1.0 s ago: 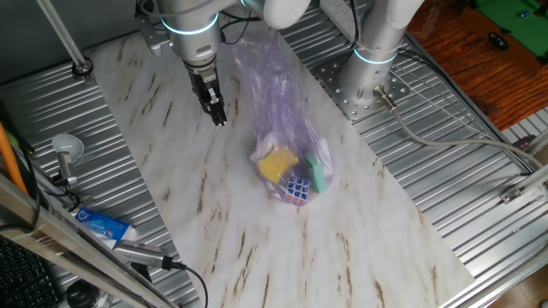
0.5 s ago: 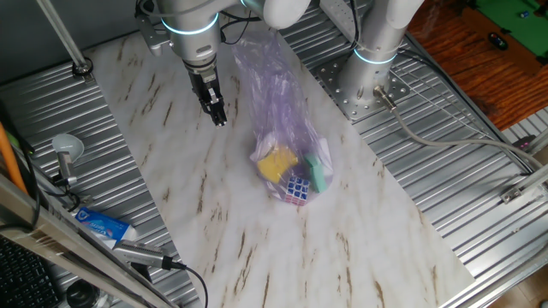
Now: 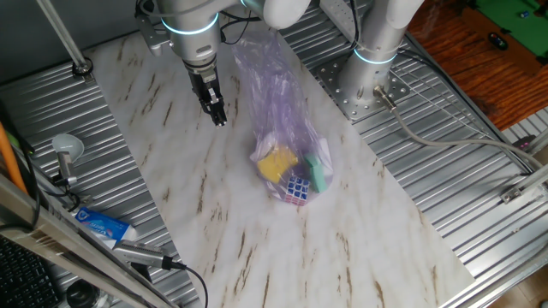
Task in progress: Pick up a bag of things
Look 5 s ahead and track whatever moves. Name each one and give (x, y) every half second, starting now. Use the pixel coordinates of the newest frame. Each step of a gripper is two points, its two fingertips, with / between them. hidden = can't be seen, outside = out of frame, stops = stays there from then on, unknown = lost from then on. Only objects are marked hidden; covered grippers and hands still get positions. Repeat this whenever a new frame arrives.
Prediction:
gripper: (219, 125)/(202, 97) (219, 125)/(202, 97) (218, 120)/(205, 107) (212, 115)/(210, 113) (212, 114)/(212, 114) (216, 124)/(216, 124) (231, 130)/(231, 130) (236, 134)/(232, 131) (242, 136)/(230, 126) stops

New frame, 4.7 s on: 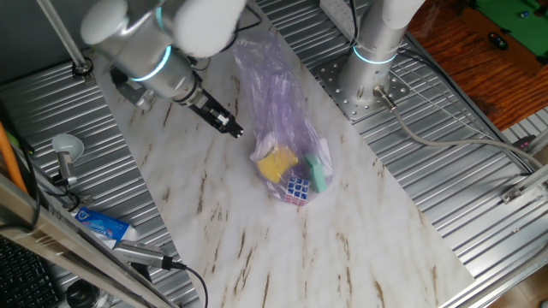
purple plastic bag of items: (282, 122) (282, 122) (282, 122) (282, 123) (281, 124) (279, 126) (276, 128) (268, 123) (265, 120) (263, 117) (257, 110)
gripper: (240, 135)/(230, 128) (241, 136)/(228, 128) (252, 143)/(237, 133) (279, 141)/(263, 132) (280, 142)/(265, 133) (275, 141)/(269, 138) (267, 139)/(267, 138) (255, 129)/(255, 128) (254, 123)/(254, 123) stops

